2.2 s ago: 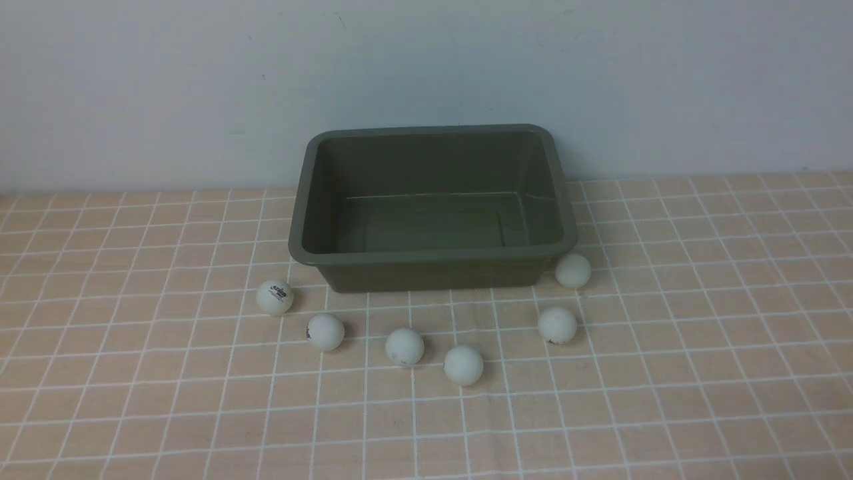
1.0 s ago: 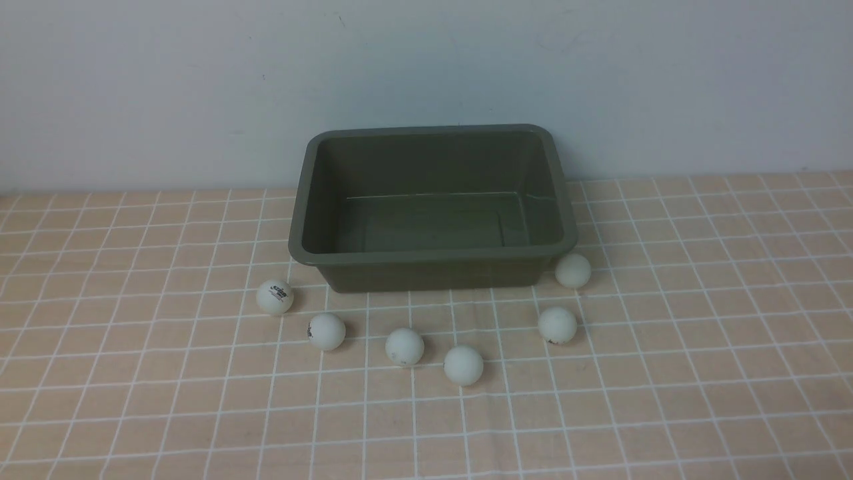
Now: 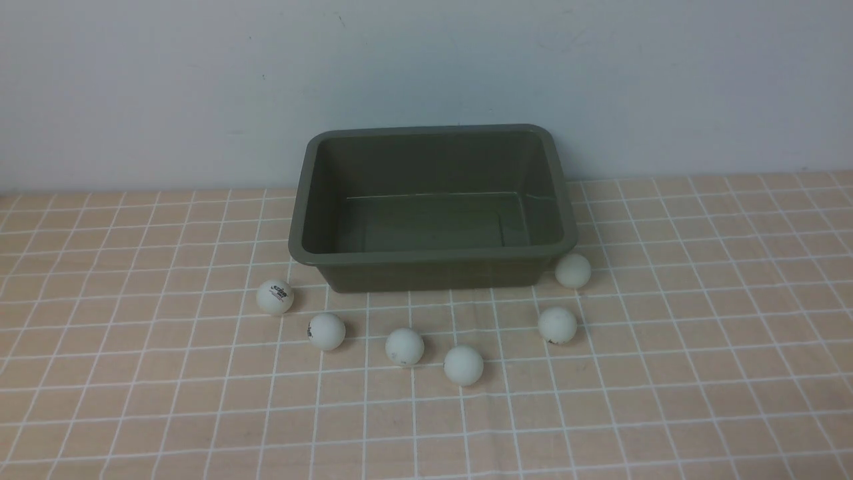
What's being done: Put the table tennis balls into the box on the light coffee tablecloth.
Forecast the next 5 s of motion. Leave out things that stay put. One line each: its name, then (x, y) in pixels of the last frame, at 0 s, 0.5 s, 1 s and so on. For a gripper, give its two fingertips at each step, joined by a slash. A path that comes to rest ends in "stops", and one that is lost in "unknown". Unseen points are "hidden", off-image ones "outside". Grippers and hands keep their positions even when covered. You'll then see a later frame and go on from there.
robot's left gripper: outside outside outside outside outside outside outside outside outside (51, 289)/(51, 289) (170, 282)/(171, 282)
robot's right gripper: outside outside outside outside outside outside outside outside outside outside (830, 473)/(830, 472)

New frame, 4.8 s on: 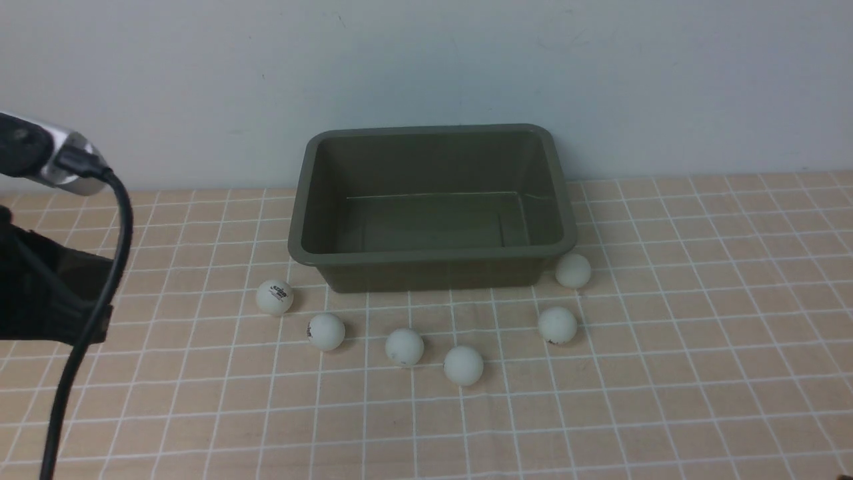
white table tennis ball: (275, 297) (275, 297) (275, 297) (275, 297) (275, 297) (282, 285) (320, 221) (343, 183) hidden hidden hidden
robot's left gripper: (111, 275)/(112, 276) (177, 295)/(179, 296) (185, 234)/(211, 249) (237, 269)/(261, 281) (261, 268)/(284, 282) (265, 283)/(287, 296) (243, 188)/(266, 202) (347, 189)/(365, 204) (253, 84)/(276, 92) (240, 209)/(240, 209) (252, 329)/(261, 333)
robot's right gripper: outside (828, 464)/(828, 464) (830, 462)/(831, 461) (833, 453)/(834, 453) (840, 438)/(840, 438) (840, 438)/(840, 437) (843, 432)/(843, 431) (851, 414)/(852, 413) outside outside outside

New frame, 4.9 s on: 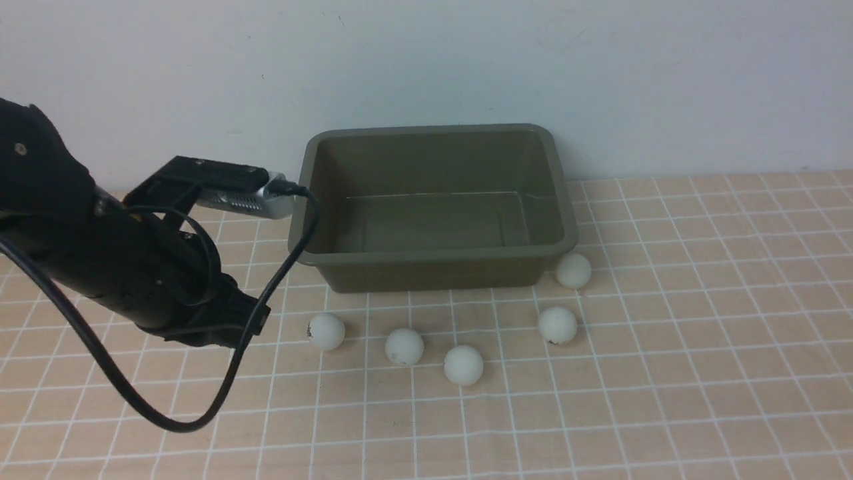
white table tennis ball: (327, 332) (327, 332) (327, 332) hidden hidden (376, 204) (380, 234) (403, 246) (437, 232) (471, 218) (484, 213)
robot's left gripper: (244, 334)/(247, 335) (294, 314)/(331, 325) (295, 314)/(331, 324) (323, 325)/(357, 338) (330, 346)/(355, 358) (346, 263)/(372, 277) (362, 191)/(387, 207) (331, 129)/(353, 132) (344, 339)/(348, 341) (383, 331)/(408, 350) (378, 311)/(418, 330)
robot's right gripper: outside outside outside outside outside outside outside outside outside stops

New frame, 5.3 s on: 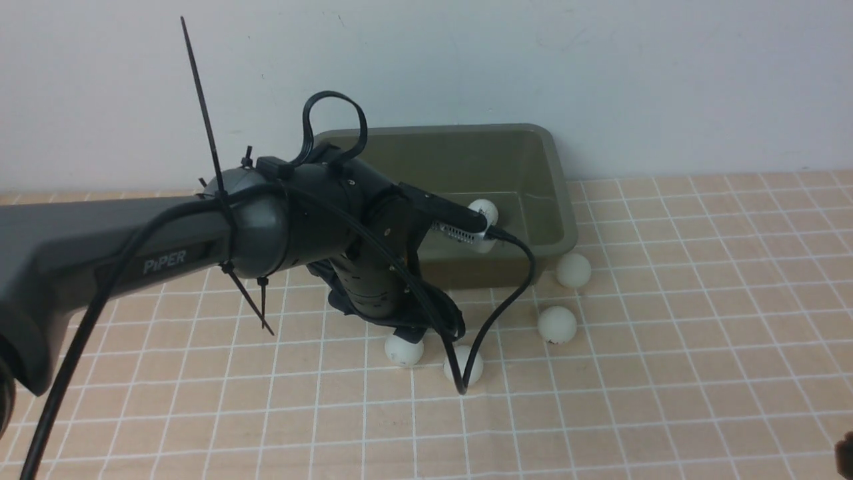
white table tennis ball: hidden hidden hidden hidden (387, 259) (401, 258) (406, 263) hidden (380, 264) (385, 262) (391, 261)
white table tennis ball: (482, 213) (467, 225) (452, 233) (444, 235) stops
white table tennis ball: (404, 347) (404, 347) (404, 347) hidden hidden (381, 200) (393, 196) (409, 198) (417, 198) (415, 199) (409, 199)
robot's left gripper: (377, 314)/(415, 332) (390, 339)/(428, 356) (381, 330)/(412, 350) (400, 200)/(431, 222) (352, 171)/(384, 192) (346, 76)/(362, 82) (275, 172)/(275, 172) (207, 325)/(207, 325) (207, 311)/(207, 311) (206, 306)/(206, 306) (196, 314)/(196, 314)
robot's right gripper: (852, 454)/(852, 453) (852, 453)/(852, 453) outside outside outside outside (786, 442)/(786, 442) (749, 309)/(749, 309) (565, 350)/(565, 350) (488, 314)/(496, 305) (458, 347)/(480, 325)

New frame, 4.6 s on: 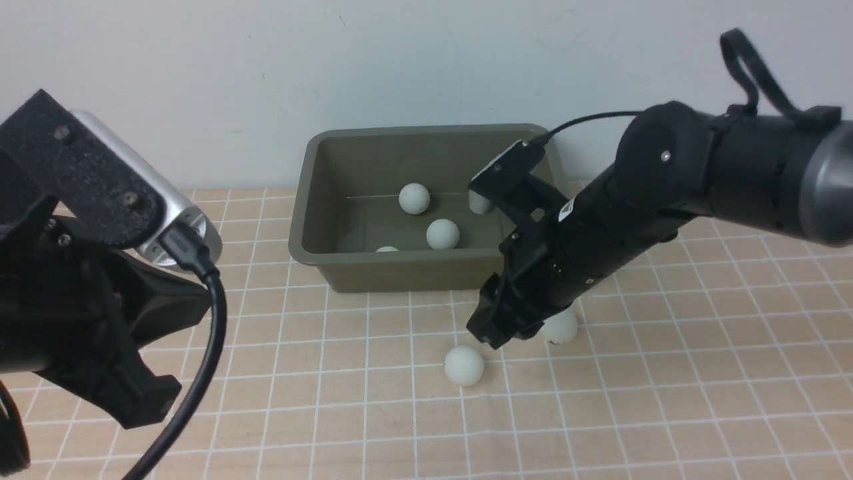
white table tennis ball: (443, 235) (443, 235) (443, 235) (443, 235) (443, 235) (440, 234) (432, 234) (424, 238) (419, 242) stops
white table tennis ball: (464, 365) (464, 365) (462, 369) (462, 268) (479, 241) (481, 231) (466, 237) (461, 232) (453, 223) (445, 217) (445, 216)
white table tennis ball: (557, 325) (557, 325) (557, 325) (557, 325) (557, 325) (557, 325) (557, 325) (557, 325) (557, 325) (557, 325) (543, 279)
robot's left gripper: (202, 305)/(202, 305) (196, 316)/(196, 316) (194, 323)/(194, 323) (194, 323)/(194, 323) (193, 326)/(193, 326) (193, 326)/(193, 326) (196, 310)/(196, 310) (197, 310)/(197, 310) (212, 313)/(212, 313) stops
robot's right gripper: (479, 327)/(492, 312) (451, 342)/(474, 320) (444, 378)/(464, 354) (446, 280)/(465, 253) (490, 201)/(512, 184) (527, 141)/(557, 122) (635, 128)/(636, 128) (596, 302)/(603, 298) (545, 321)/(583, 307) (538, 332)/(575, 319) (602, 299)/(630, 287)

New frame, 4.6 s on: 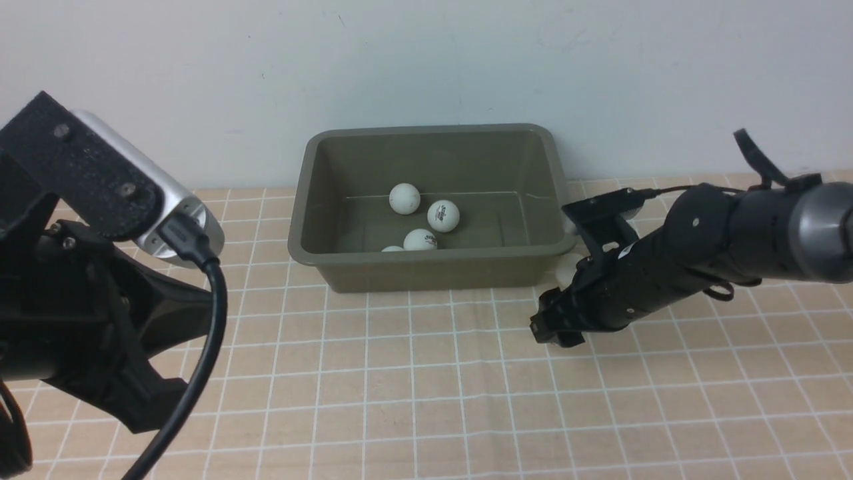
white table tennis ball: (557, 325) (540, 267) (523, 209) (516, 205) (511, 203) (508, 193) (509, 191) (510, 190) hidden hidden hidden
white table tennis ball: (573, 271) (573, 271) (573, 271) (573, 271) (573, 271) (573, 271) (573, 271) (573, 271) (555, 254) (525, 226) (506, 217)
robot's left gripper: (213, 313)/(213, 313) (213, 316)/(213, 316) (214, 316)/(214, 316) (220, 317)/(220, 317) (221, 316)/(221, 316) (225, 314)/(225, 314) (225, 316)/(225, 316) (231, 330)/(231, 330) (231, 330)/(231, 330) (231, 331)/(231, 331) (234, 341)/(234, 341)
robot's right gripper: (539, 333)/(574, 320) (631, 274)/(660, 263) (524, 191)/(547, 181) (503, 171)/(534, 161) (679, 94)/(702, 74) (644, 245)/(659, 231) (579, 270)/(589, 243) (578, 276)/(589, 248) (583, 271)/(595, 251) (536, 156)/(548, 141) (504, 197)/(531, 171)

